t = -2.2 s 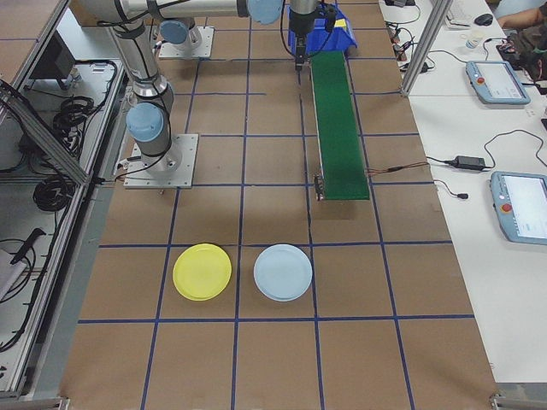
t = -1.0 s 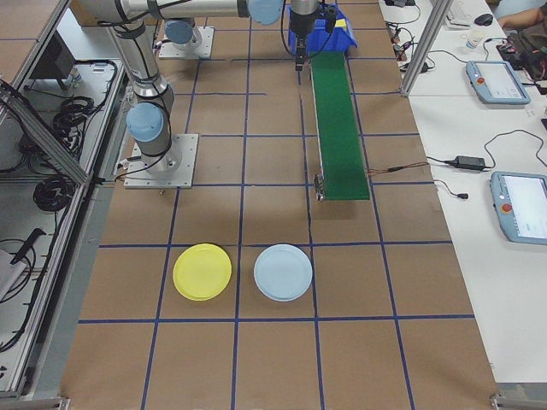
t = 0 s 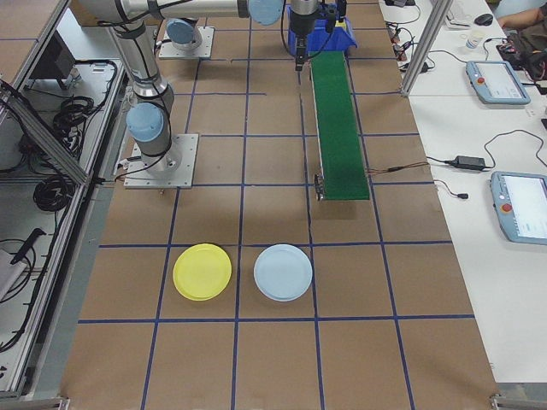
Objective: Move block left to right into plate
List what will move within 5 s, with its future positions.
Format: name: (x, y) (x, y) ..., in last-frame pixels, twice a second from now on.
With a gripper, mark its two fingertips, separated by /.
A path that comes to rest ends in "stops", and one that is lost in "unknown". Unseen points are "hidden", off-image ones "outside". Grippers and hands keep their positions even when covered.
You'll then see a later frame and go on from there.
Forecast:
yellow block: (338, 25) (338, 25) (337, 22) (334, 12) (330, 5) (327, 28) (327, 49) (327, 56) (328, 61) (329, 66) (330, 70)
robot's left gripper: (340, 16)/(342, 27) (345, 29)/(347, 39) (345, 41)/(345, 45) (347, 36)/(347, 39) (339, 11)/(340, 15) (335, 28)/(335, 32) (334, 56)/(334, 64) (332, 52)/(333, 64) (335, 28)/(337, 37) (325, 7)/(327, 16) (311, 15)/(311, 24)
robot's right gripper: (296, 54)/(295, 72) (295, 55)/(294, 73) (295, 55)/(294, 73) (296, 55)/(294, 73) (296, 55)/(294, 73) (296, 56)/(294, 74) (296, 57)/(294, 75) (296, 57)/(294, 76) (297, 58)/(295, 76) (299, 61)/(297, 80) (314, 78)/(314, 101)

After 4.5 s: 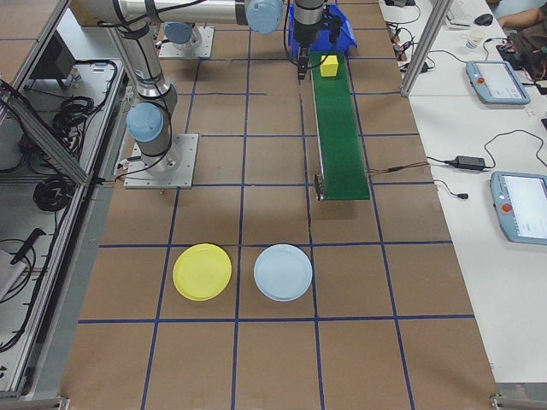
yellow block: (329, 66) (330, 70) (331, 75) (332, 79) (332, 84) (333, 90) (334, 96) (336, 102) hidden hidden hidden
purple block: hidden hidden hidden hidden hidden (311, 17) (317, 20) (325, 25) (326, 37) (327, 49) (328, 60)
robot's left gripper: (326, 8)/(328, 17) (311, 14)/(312, 23) (309, 20)/(309, 29) (308, 31)/(308, 41) (309, 41)/(309, 45) (313, 33)/(313, 38) (319, 9)/(320, 15) (328, 27)/(329, 33) (330, 50)/(330, 58) (330, 52)/(330, 64) (318, 18)/(318, 29)
robot's right gripper: (299, 60)/(297, 79) (313, 76)/(312, 99) (329, 101)/(332, 126) (339, 127)/(344, 151) (342, 134)/(346, 159) (342, 135)/(345, 160) (341, 138)/(342, 162) stops

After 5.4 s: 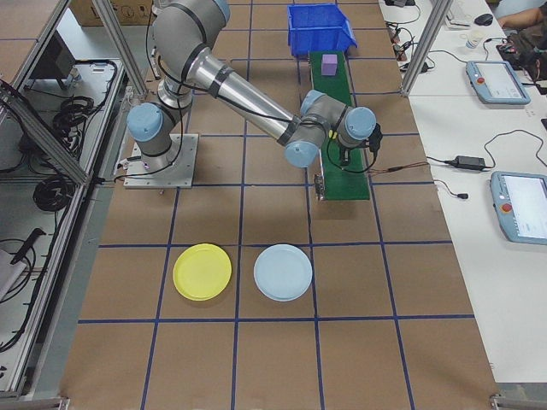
yellow block: (338, 130) (338, 136) (339, 142) (340, 149) (341, 156) (342, 162) (343, 170) (338, 186) (324, 203) (272, 225) (221, 248)
purple block: (329, 65) (330, 70) (331, 75) (332, 80) (333, 86) (334, 91) (334, 96) (335, 103) (336, 109) (337, 115) (338, 121)
robot's left gripper: outside/(296, 4) outside outside outside stops
robot's right gripper: (340, 138)/(339, 163) (340, 138)/(340, 163) (343, 139)/(342, 164) (342, 140)/(342, 164) (342, 142)/(343, 167) (340, 154)/(341, 177) (340, 172)/(340, 177) (339, 174)/(340, 177) (327, 205)/(329, 208) (271, 252)/(272, 257) (209, 255)/(208, 264)

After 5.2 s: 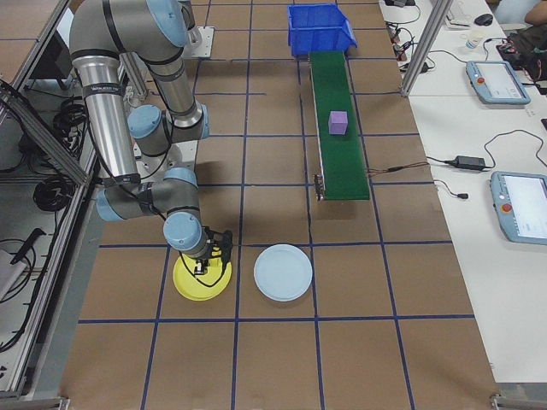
purple block: (338, 123) (339, 130) (340, 136) (342, 142) (342, 150) (343, 157) (344, 164) (344, 169) (344, 174) (335, 189) (309, 225)
robot's right gripper: (201, 253)/(199, 270) (199, 251)/(193, 280) (221, 241)/(218, 270) (299, 192)/(303, 217) (338, 161)/(338, 187) (349, 152)/(345, 177) (351, 149)/(345, 174) (344, 159)/(340, 181) (340, 176)/(340, 185) (333, 187)/(335, 195) (292, 236)/(295, 247)

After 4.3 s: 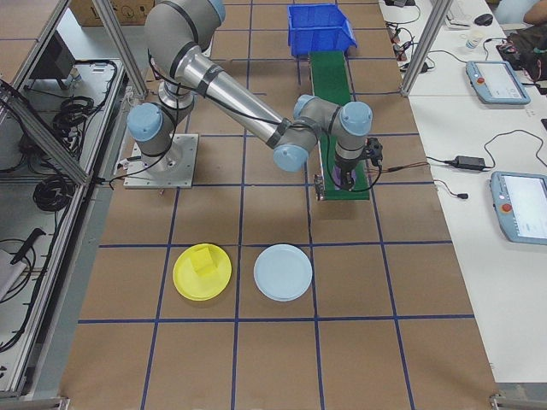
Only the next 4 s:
purple block: (344, 177) (318, 213) (292, 249) (285, 259) (284, 262) stops
robot's right gripper: (339, 180)/(340, 188) (306, 222)/(309, 232) (279, 250)/(282, 266) (276, 251)/(281, 279) (282, 241)/(287, 269) (311, 166)/(319, 188) (302, 89)/(308, 107) (289, 44)/(293, 61) (285, 48)/(287, 65)

